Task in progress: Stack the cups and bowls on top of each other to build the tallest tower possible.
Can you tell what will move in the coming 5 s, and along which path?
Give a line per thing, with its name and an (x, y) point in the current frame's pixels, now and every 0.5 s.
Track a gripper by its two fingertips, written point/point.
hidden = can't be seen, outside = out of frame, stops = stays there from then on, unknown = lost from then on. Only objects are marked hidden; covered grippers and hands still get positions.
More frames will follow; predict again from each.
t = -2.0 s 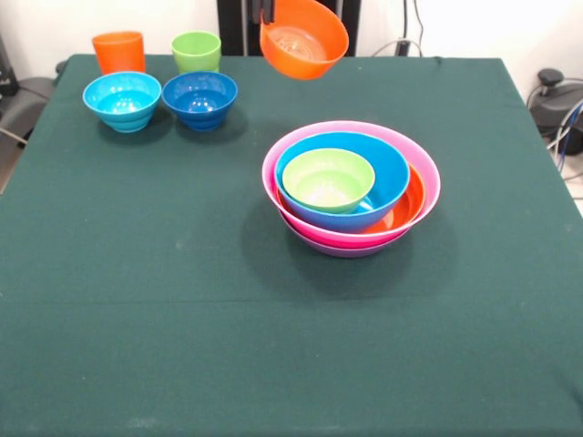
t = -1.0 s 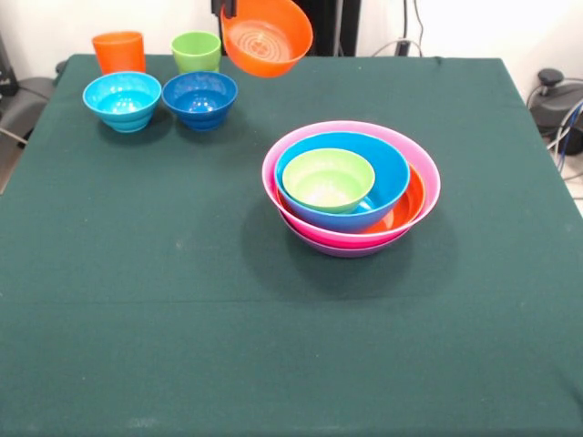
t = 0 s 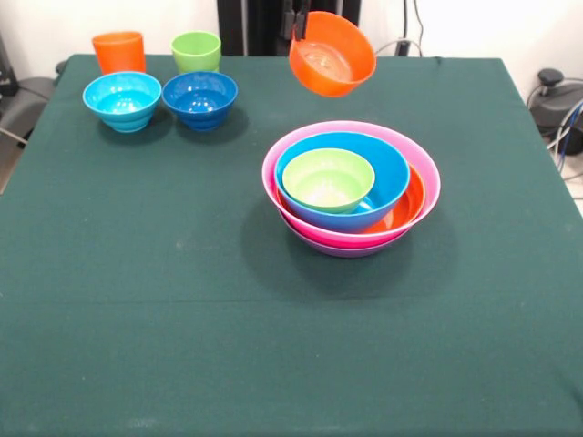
small orange bowl: (332, 54) (316, 53) (275, 28) (264, 32) (265, 87) (251, 108) (242, 115) (239, 101) (239, 82) (258, 79) (289, 85)
gripper: (295, 39)/(295, 39) (284, 40)/(284, 40) (237, 7)/(237, 7) (225, 6)/(225, 6) (224, 67)/(224, 67) (210, 99)/(210, 99) (202, 94)/(202, 94) (196, 80)/(196, 80) (197, 57)/(197, 57) (219, 53)/(219, 53) (254, 60)/(254, 60)

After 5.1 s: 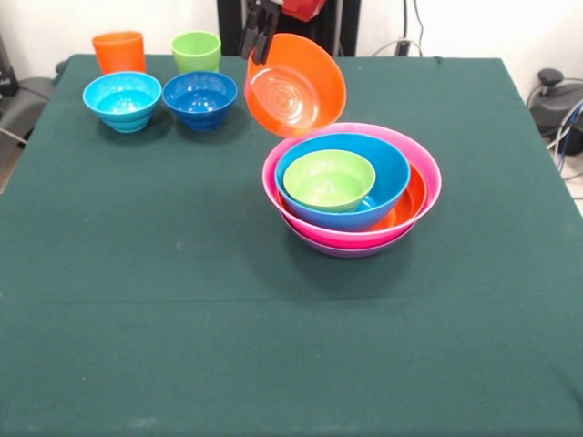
small orange bowl: (295, 86) (281, 101) (277, 104) (296, 94) (304, 88) (299, 92) (310, 107) (309, 109) (308, 108) (318, 111) (330, 118)
gripper: (254, 62)/(254, 62) (239, 77)/(239, 77) (231, 79)/(231, 79) (263, 67)/(263, 67) (267, 54)/(267, 54) (263, 63)/(263, 63) (275, 78)/(275, 78) (275, 81)/(275, 81) (273, 80)/(273, 80) (283, 79)/(283, 79) (300, 89)/(300, 89)

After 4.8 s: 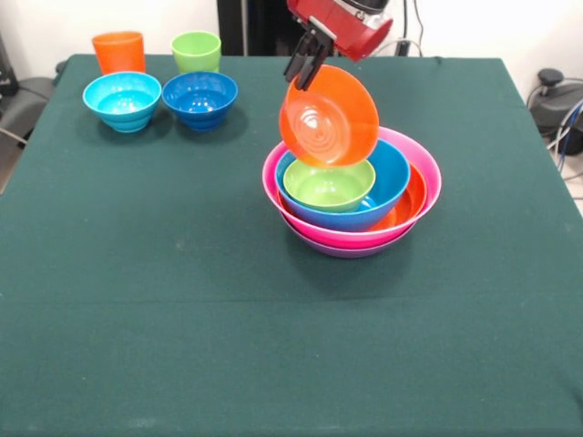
small orange bowl: (329, 117) (331, 121) (326, 118) (325, 118) (324, 117) (324, 117) (326, 132) (330, 161) stops
gripper: (297, 87)/(297, 87) (298, 90)/(298, 90) (293, 87)/(293, 87) (291, 87)/(291, 87) (291, 86)/(291, 86) (291, 86)/(291, 86) (295, 90)/(286, 82) (301, 96)/(275, 72) (297, 95)/(271, 70) (241, 134)/(219, 115) (97, 116)/(85, 100)

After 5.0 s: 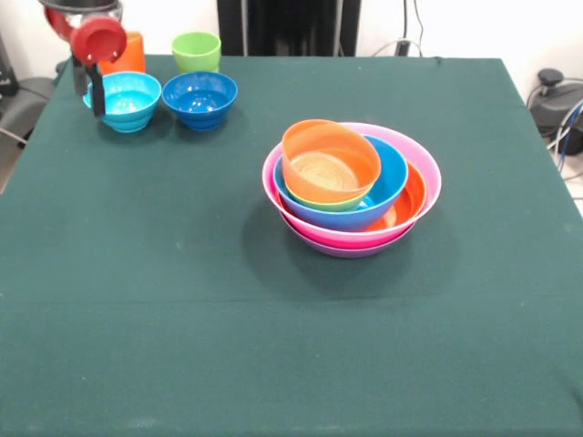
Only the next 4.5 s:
gripper: (97, 116)/(85, 99) (168, 87)/(139, 71) (209, 72)/(174, 58) (166, 71)/(134, 60) (172, 84)/(139, 74) (195, 93)/(158, 86) (214, 117)/(179, 115) (267, 123)/(233, 125) (281, 105)/(247, 108) (252, 70)/(217, 73)

